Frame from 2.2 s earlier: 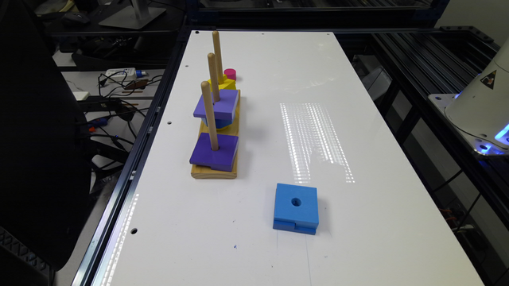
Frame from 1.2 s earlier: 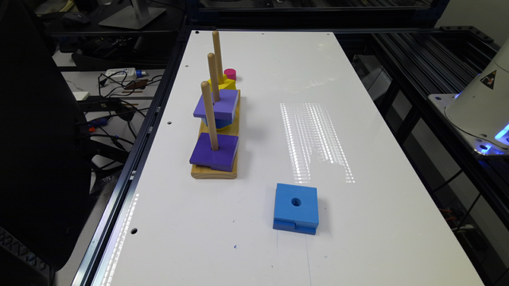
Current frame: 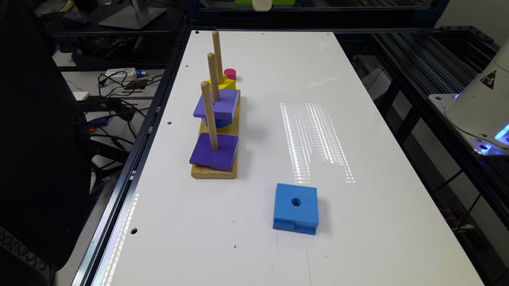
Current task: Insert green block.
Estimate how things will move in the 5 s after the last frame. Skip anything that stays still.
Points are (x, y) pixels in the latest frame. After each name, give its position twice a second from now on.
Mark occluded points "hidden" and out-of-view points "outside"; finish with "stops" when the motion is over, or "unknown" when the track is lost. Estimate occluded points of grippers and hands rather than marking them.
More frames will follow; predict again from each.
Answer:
green square block: (265, 0) (243, 16) (227, 40) (217, 55) (212, 60) (212, 60) (212, 60) (212, 58) (210, 56) (196, 59) (196, 65)
gripper: outside (233, 29) (220, 51) (211, 64) (207, 68) (207, 68) (208, 69) (208, 66) (206, 65) (193, 66) (193, 72)

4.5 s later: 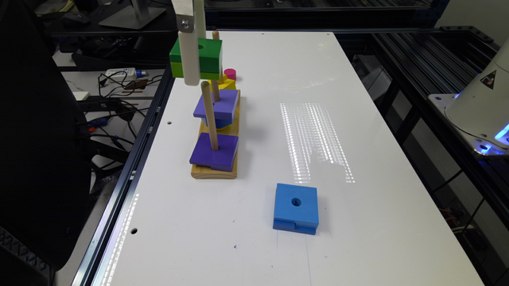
green square block: (196, 59) (196, 65) (197, 71) (197, 77) (198, 79) (198, 79) (198, 77) (200, 76) (201, 76) stops
gripper: (193, 66) (193, 72) (194, 79) (194, 83) (194, 84) (194, 84) (194, 83) (197, 81) stops

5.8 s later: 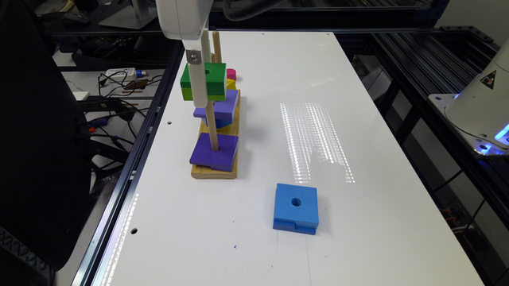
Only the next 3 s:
green square block: (204, 82) (204, 82) (204, 87) (204, 88) (205, 92) (206, 99) (207, 102)
gripper: (199, 88) (199, 88) (200, 93) (200, 94) (201, 98) (201, 105) (202, 110)

